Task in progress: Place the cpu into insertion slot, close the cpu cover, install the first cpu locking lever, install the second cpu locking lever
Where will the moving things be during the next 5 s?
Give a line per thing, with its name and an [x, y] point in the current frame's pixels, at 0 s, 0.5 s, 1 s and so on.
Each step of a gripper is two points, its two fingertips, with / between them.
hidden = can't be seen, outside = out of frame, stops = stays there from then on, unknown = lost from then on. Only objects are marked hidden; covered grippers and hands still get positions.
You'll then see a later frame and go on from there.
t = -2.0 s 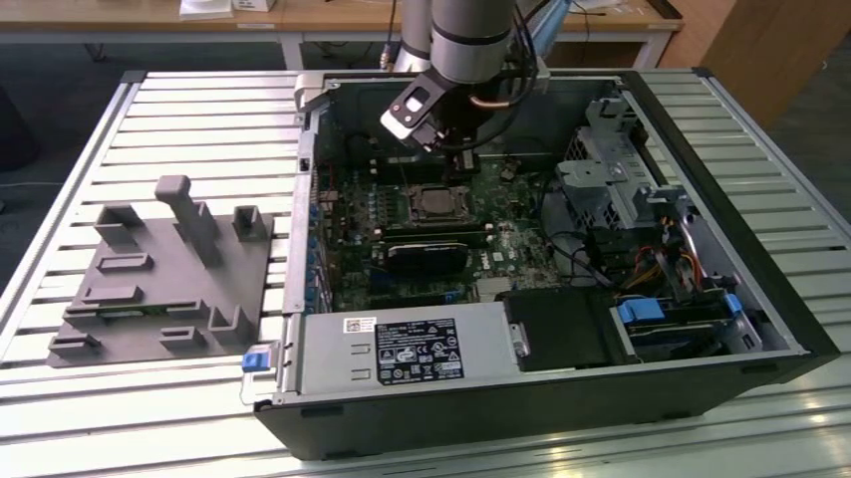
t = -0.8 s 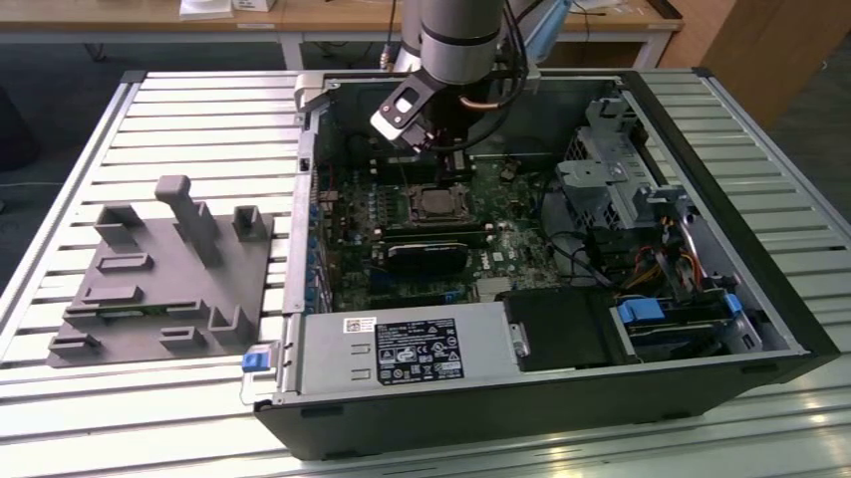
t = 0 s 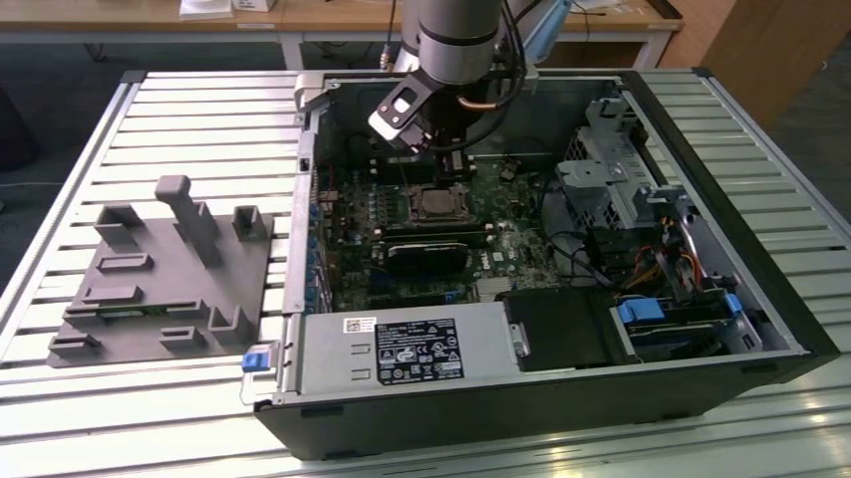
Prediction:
gripper: [443, 192]/[443, 192] [443, 192]/[443, 192] [443, 190]/[443, 190] [444, 184]/[444, 184] [445, 176]/[445, 176] [445, 170]/[445, 169] [446, 163]/[446, 163] stops

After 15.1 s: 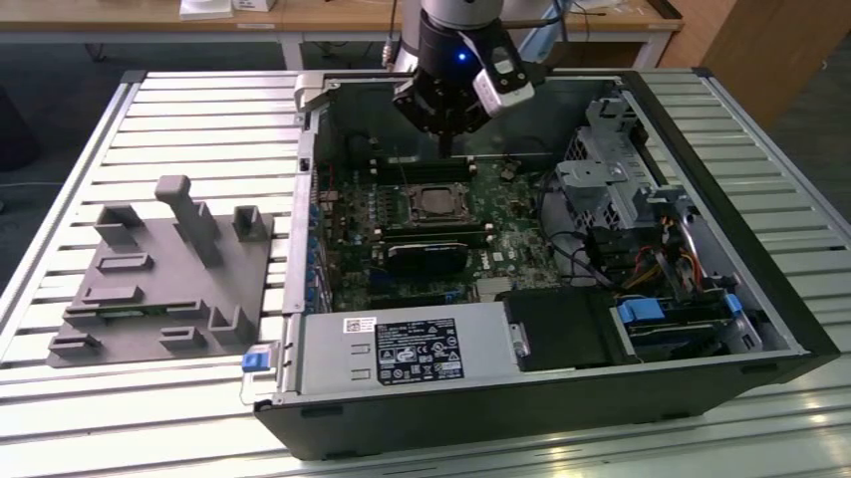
gripper: [442, 162]/[442, 162] [440, 162]/[439, 162] [434, 163]/[433, 163] [426, 166]/[426, 166] [421, 171]/[421, 171] [417, 173]/[417, 173] [414, 175]/[413, 175] [412, 176]/[412, 176] [410, 177]/[410, 177] [403, 177]/[402, 177] [397, 176]/[396, 176]

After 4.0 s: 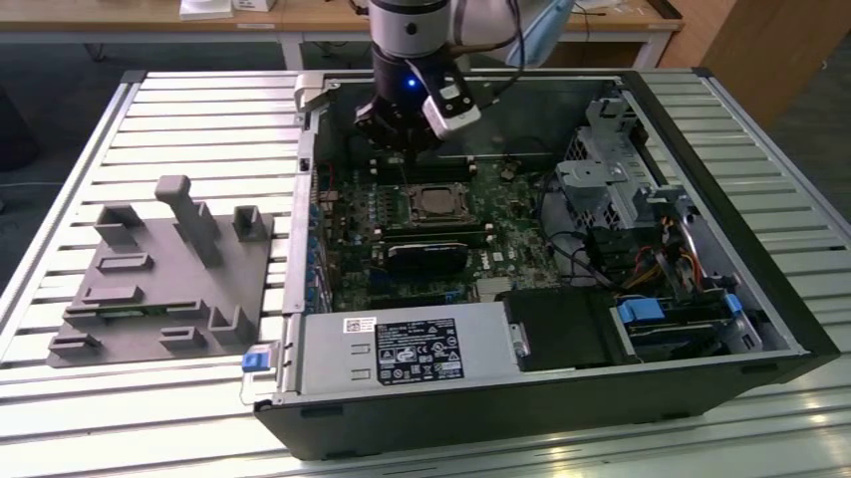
metal cpu locking lever: [403, 174] [403, 174] [403, 174] [403, 174] [403, 174] [403, 173] [404, 173] [404, 173] [412, 173] [419, 174] [427, 175]
gripper: [410, 177]/[410, 177] [403, 177]/[402, 177] [397, 176]/[396, 176] [393, 174]/[392, 174] [390, 172]/[389, 172] [389, 169]/[389, 169] [389, 168]/[389, 168] [395, 167]/[394, 167] [405, 167]/[404, 167] [420, 167]/[420, 167] [420, 163]/[419, 163]

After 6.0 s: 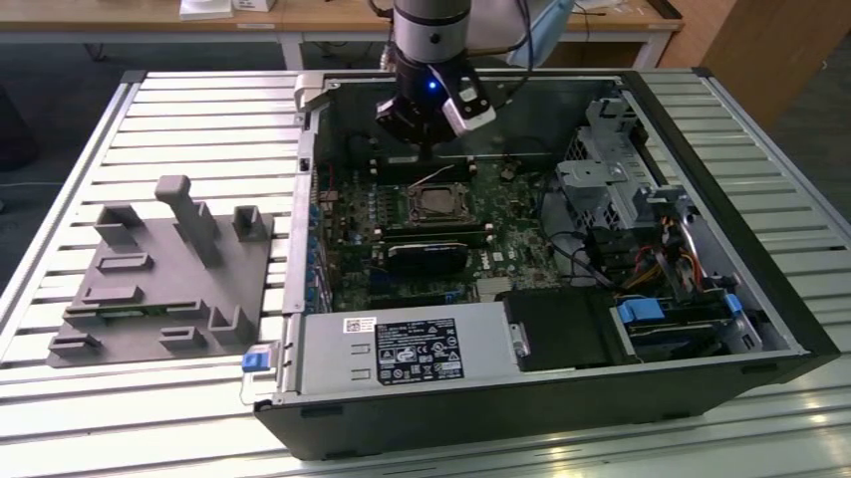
gripper: [424, 165]/[424, 165] [427, 167]/[426, 167] [428, 171]/[427, 171] [429, 172]/[429, 172] [433, 172]/[433, 172] [436, 172]/[435, 172] [438, 173]/[438, 173] [441, 176]/[440, 176] [442, 180]/[442, 180] stops

